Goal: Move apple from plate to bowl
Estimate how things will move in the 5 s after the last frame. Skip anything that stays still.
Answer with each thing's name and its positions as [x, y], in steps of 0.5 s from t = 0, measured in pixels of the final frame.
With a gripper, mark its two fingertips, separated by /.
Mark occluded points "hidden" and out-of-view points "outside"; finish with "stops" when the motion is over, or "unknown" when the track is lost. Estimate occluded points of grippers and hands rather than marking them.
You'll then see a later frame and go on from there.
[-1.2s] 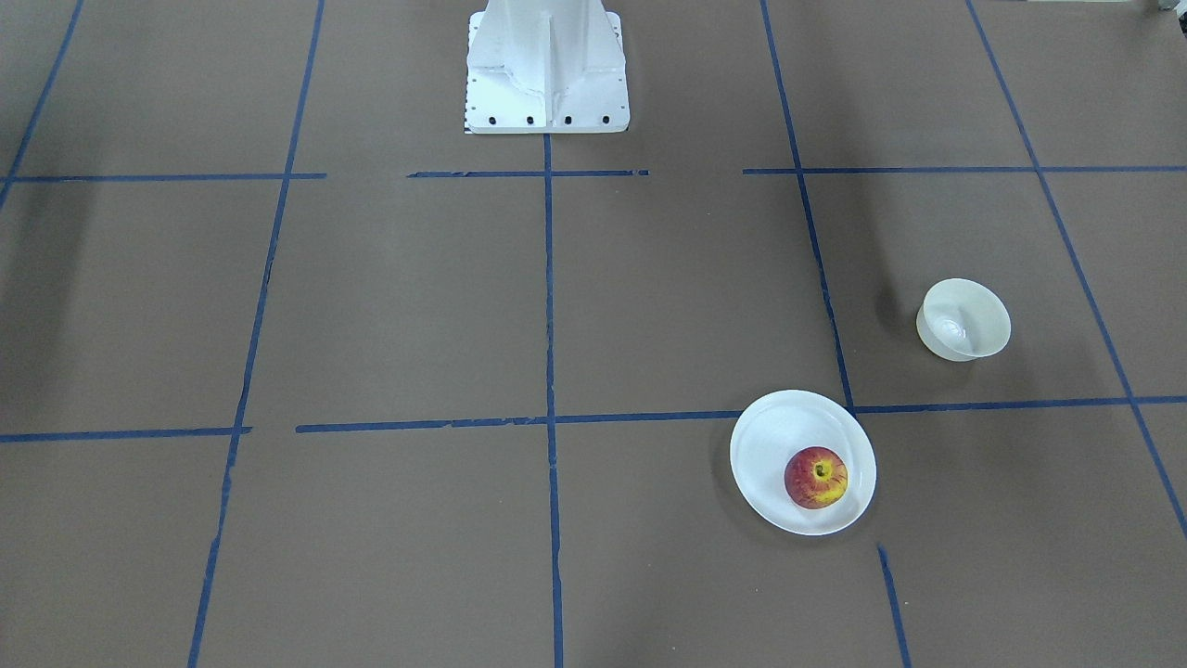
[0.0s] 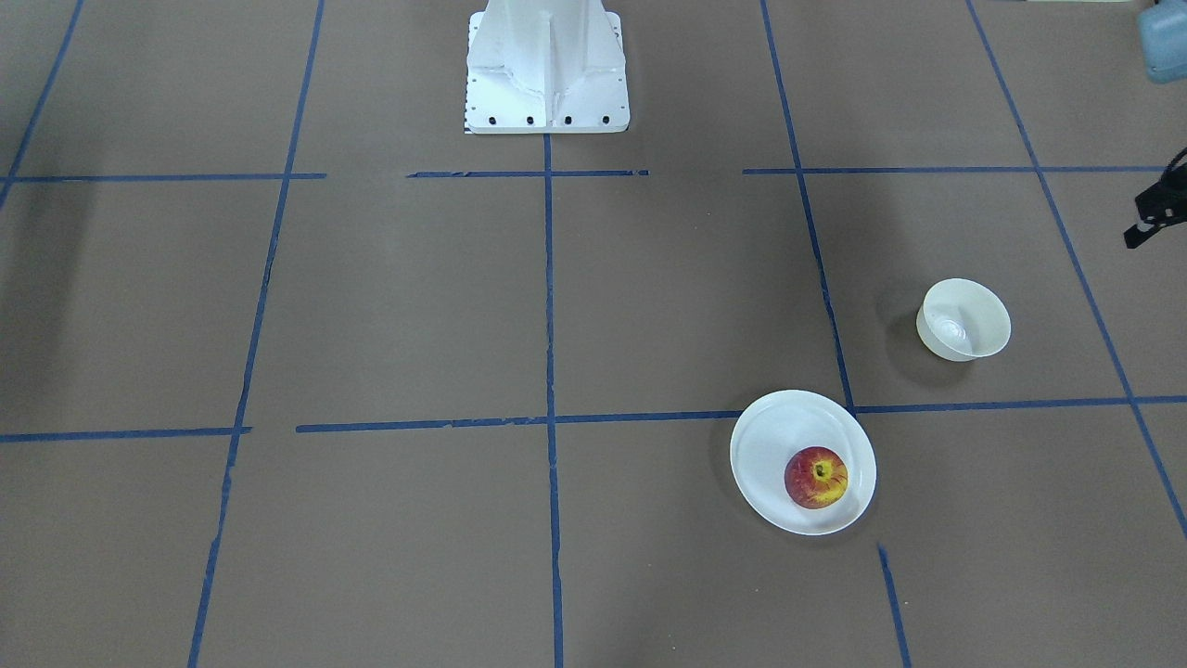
red-yellow apple: [816, 477] [816, 477] [816, 477] [816, 477] [816, 477] [816, 477] [816, 477] [816, 477] [856, 477] [929, 405] [1007, 321]
robot's left gripper: outside/[1128, 243] [970, 271]/[902, 266] [874, 339]/[807, 345] [848, 411]/[783, 423] [848, 440]/[784, 453] [846, 460]/[782, 473] [845, 469]/[782, 482] [843, 475]/[782, 487] [864, 478]/[814, 488] [947, 401]/[896, 404] [1021, 324]/[974, 327]

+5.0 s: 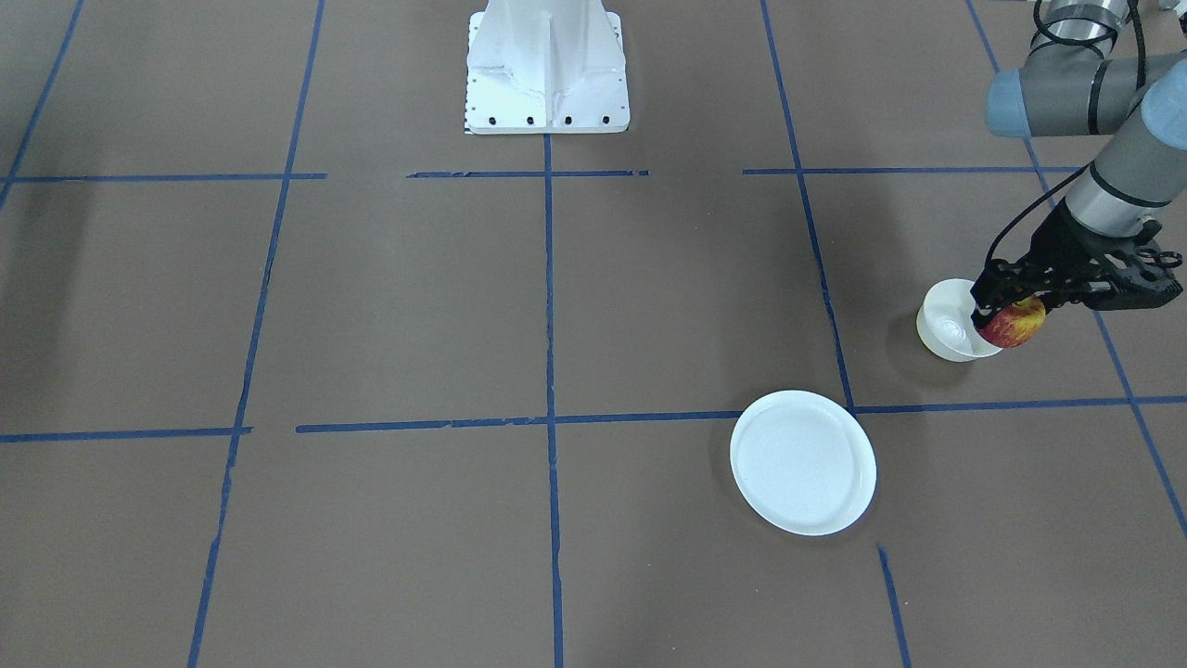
red-yellow apple: [1011, 317] [995, 322] [979, 327] [963, 332] stops
robot's left gripper: [1021, 323]/[974, 325] [994, 313]/[951, 316] [998, 312]/[945, 316] [1000, 306]/[940, 305] [1097, 294]/[1023, 277] outside/[1162, 239] outside outside stops

